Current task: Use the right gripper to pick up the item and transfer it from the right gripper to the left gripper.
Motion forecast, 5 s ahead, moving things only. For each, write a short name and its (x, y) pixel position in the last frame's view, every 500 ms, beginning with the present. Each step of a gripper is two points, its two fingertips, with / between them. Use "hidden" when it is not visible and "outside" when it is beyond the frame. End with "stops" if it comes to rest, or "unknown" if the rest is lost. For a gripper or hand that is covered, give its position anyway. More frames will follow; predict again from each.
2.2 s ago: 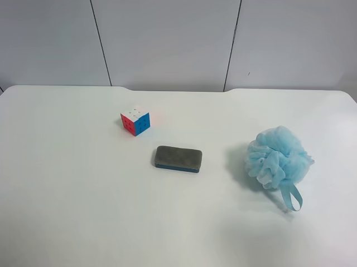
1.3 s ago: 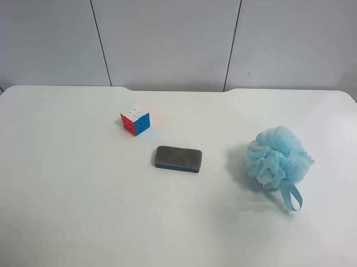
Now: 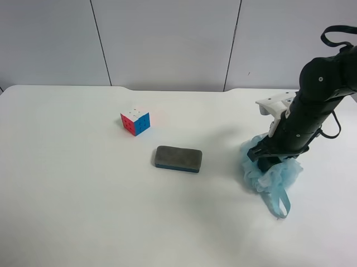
light blue bath pouf: (271, 165) (269, 150) (266, 119) (216, 119) (155, 117) (120, 114) (116, 113) (116, 113) (125, 112) (131, 112) (132, 111)
left gripper: outside outside outside outside outside (32, 126)/(54, 188) (74, 109)/(95, 161) (103, 111)/(114, 140) (109, 124)/(111, 130) stops
right gripper: (261, 170)/(265, 168) (271, 152)/(275, 150) (271, 121)/(275, 119) (224, 122)/(228, 120) (165, 120)/(170, 117) (132, 117)/(137, 114) (127, 115)/(132, 113) (124, 113)/(129, 111) (106, 115)/(143, 107) (136, 127)/(178, 106) (229, 149)/(262, 107)

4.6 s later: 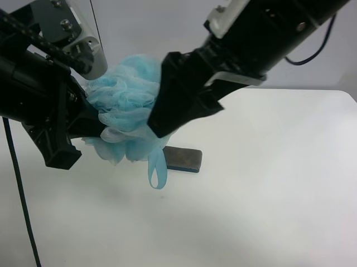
light blue bath pouf: (132, 111) (132, 111) (132, 112) (132, 112) (132, 112) (131, 115) (127, 113) (100, 118) (66, 133) (69, 144) (71, 144)
left gripper: (110, 123)/(112, 130) (110, 123)/(112, 130) (110, 123)/(112, 130) (110, 124)/(112, 130) (110, 124)/(112, 130) (108, 127)/(110, 133) (106, 126)/(108, 132) (85, 128)/(85, 134) (58, 140)/(56, 145) (66, 144)/(66, 157) (66, 130)/(69, 148)
right gripper: (153, 131)/(189, 106) (258, 155)/(290, 108) outside outside outside outside outside outside outside outside outside

